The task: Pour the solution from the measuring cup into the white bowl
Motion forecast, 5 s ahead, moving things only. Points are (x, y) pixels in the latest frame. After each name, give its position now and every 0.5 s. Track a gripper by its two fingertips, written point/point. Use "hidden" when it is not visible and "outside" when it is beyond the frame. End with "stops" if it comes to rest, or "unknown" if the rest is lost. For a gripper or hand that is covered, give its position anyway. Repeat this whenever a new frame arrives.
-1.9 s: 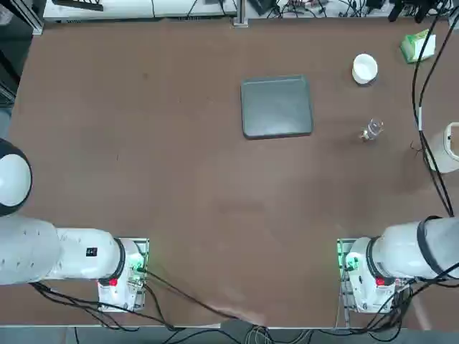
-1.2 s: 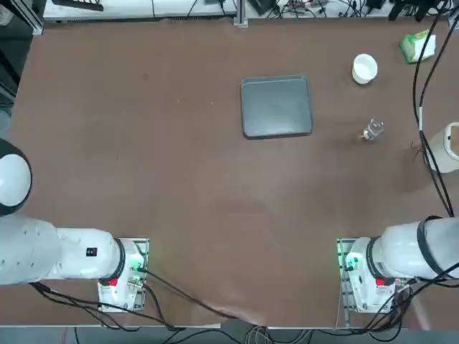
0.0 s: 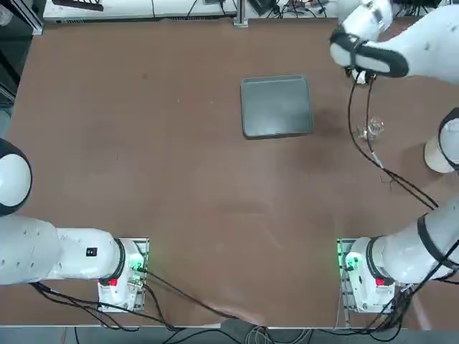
clear measuring cup: (372, 130) (372, 130) (372, 130) (372, 130) (372, 130) (372, 130) (372, 126) (371, 120) (370, 113) hidden hidden
right gripper: (349, 76)/(369, 82) (346, 103)/(364, 112) (352, 118)/(364, 132) (364, 119)/(367, 138) (371, 120)/(370, 140) (372, 122)/(372, 141) (372, 120)/(372, 138) (371, 114)/(372, 131) (370, 107)/(372, 124) (361, 85)/(363, 101) (355, 69)/(358, 86)

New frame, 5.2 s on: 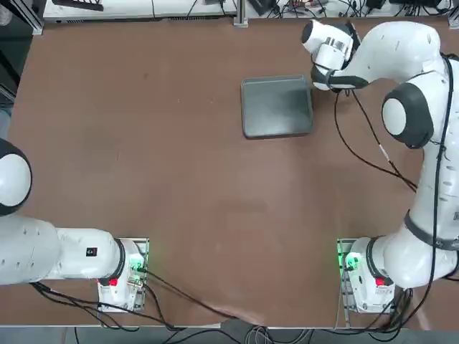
clear measuring cup: hidden hidden hidden (354, 67) (356, 67) (357, 68) (359, 68) (360, 66) (362, 64) (364, 59) (366, 54)
right gripper: (353, 64)/(356, 82) (352, 63)/(356, 80) (351, 61)/(356, 77) (351, 60)/(356, 76) (354, 59)/(360, 75) (353, 59)/(361, 74) (354, 60)/(362, 75) (356, 59)/(364, 74) (359, 57)/(366, 72) (362, 49)/(367, 67) (363, 45)/(367, 63)

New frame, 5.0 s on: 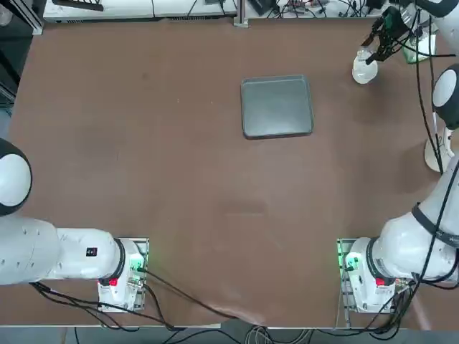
clear measuring cup: (366, 54) (370, 49) (370, 51) (369, 49) (369, 59) (371, 79) (375, 112) (375, 126) (374, 132) stops
right gripper: (363, 45)/(367, 63) (368, 39)/(369, 58) (368, 40)/(369, 60) (366, 39)/(368, 59) (366, 49)/(371, 66) (366, 74)/(373, 89) (365, 113)/(374, 125) (368, 124)/(376, 138) (370, 125)/(376, 141) (364, 114)/(371, 131) (350, 93)/(360, 108)

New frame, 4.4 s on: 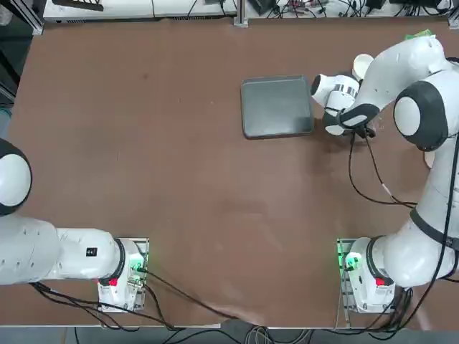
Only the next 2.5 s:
right gripper: (367, 119)/(374, 136) (353, 98)/(363, 114) (339, 77)/(352, 92) (347, 48)/(366, 57) (365, 34)/(391, 37) (381, 27)/(407, 27)

